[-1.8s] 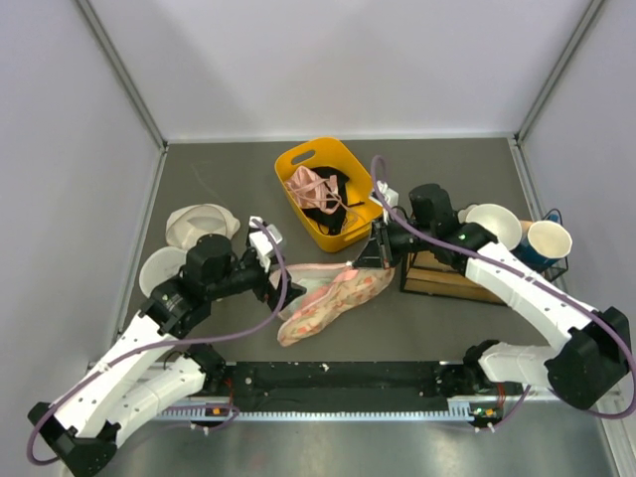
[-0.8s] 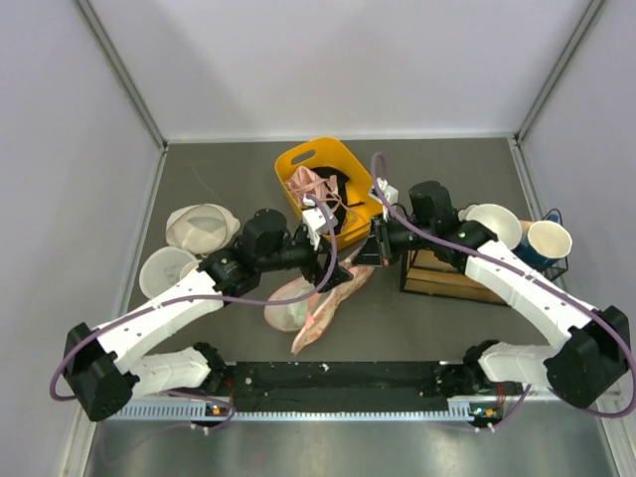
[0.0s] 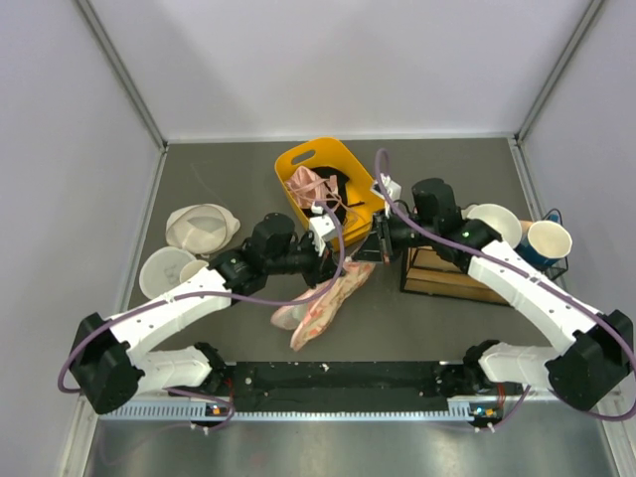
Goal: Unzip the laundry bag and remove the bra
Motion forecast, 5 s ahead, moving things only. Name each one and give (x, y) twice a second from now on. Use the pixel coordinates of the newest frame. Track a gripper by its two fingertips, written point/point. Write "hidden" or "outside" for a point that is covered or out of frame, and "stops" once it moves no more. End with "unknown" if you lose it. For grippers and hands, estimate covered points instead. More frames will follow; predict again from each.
pink patterned laundry bag: (321, 300) (314, 296) (297, 297) (289, 293) (277, 282) (268, 276) (265, 267) (291, 283) (313, 295) (335, 318) (341, 325)
pale mint bra: (316, 303) hidden hidden hidden hidden hidden hidden hidden hidden (347, 328) (347, 328)
robot's left gripper: (345, 272)/(345, 272) (329, 272)/(329, 272) (309, 276)/(309, 276) (301, 271)/(301, 271) (292, 251)/(292, 251) (287, 239)/(287, 239) (273, 233)/(273, 233) (301, 255)/(301, 255) (325, 276)/(325, 276) (323, 272)/(340, 294) (326, 307)/(339, 330)
robot's right gripper: (353, 257)/(353, 257) (358, 251)/(358, 251) (365, 246)/(365, 246) (365, 245)/(365, 245) (357, 237)/(357, 237) (344, 242)/(344, 242) (342, 242)/(342, 242) (352, 237)/(377, 220) (371, 218)/(403, 203) (373, 222)/(405, 208) (371, 226)/(403, 212)

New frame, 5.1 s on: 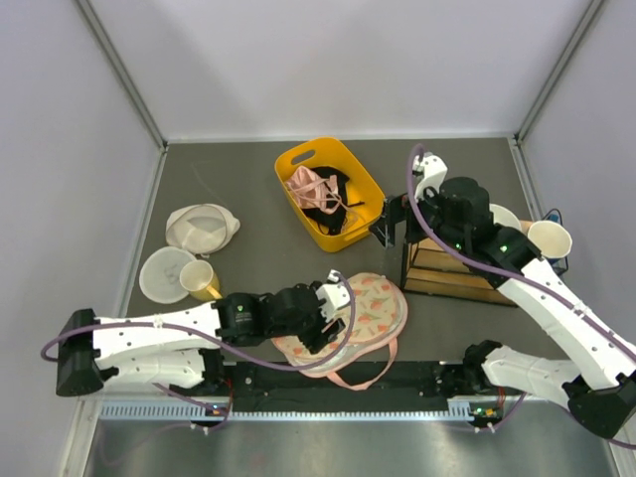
pink patterned laundry bag: (341, 325) (341, 325) (341, 325) (341, 325) (341, 325) (338, 317) (323, 311) stops
pale mint bra: (347, 328) (347, 328) hidden hidden (347, 328) (344, 321) (335, 318) (332, 318) (332, 319) (330, 310) (322, 244)
robot's left gripper: (323, 314)/(335, 336) (348, 331)/(356, 346) (357, 335)/(364, 347) (355, 334)/(355, 334) (345, 306)/(345, 306) (322, 273)/(322, 273) (305, 256)/(305, 256) (302, 257)/(302, 257) (297, 257)/(297, 257) (300, 253)/(300, 253) (301, 254)/(301, 254)
robot's right gripper: (371, 226)/(402, 213) (369, 227)/(401, 214) (372, 228)/(404, 216) (374, 229)/(405, 216) (373, 231)/(404, 217) (368, 244)/(397, 227) (341, 269)/(364, 241) (326, 314)/(343, 284) (320, 315)/(338, 291) (334, 302)/(334, 302) (339, 222)/(339, 222)

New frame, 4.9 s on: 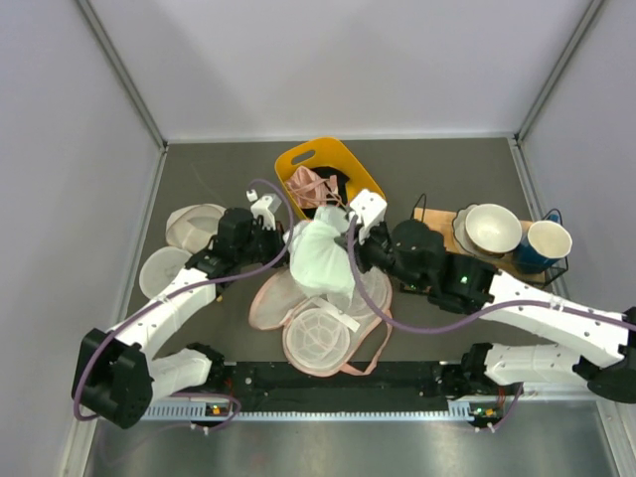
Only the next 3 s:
pink patterned laundry bag: (322, 308) (323, 308) (325, 309) (328, 311) (333, 319) stops
pale mint bra: (322, 256) (321, 171) (321, 198) stops
robot's left gripper: (300, 253)/(300, 253) (301, 255)/(301, 255) (301, 259)/(301, 259) (307, 262)/(307, 262) (334, 278)/(350, 286) (265, 211)/(298, 220) (224, 202)/(259, 197)
robot's right gripper: (337, 237)/(337, 237) (340, 152)/(340, 152) (314, 173)/(342, 159) (345, 150)/(382, 136) (363, 186)/(400, 171) (375, 196)/(412, 178) (347, 173)/(383, 157)

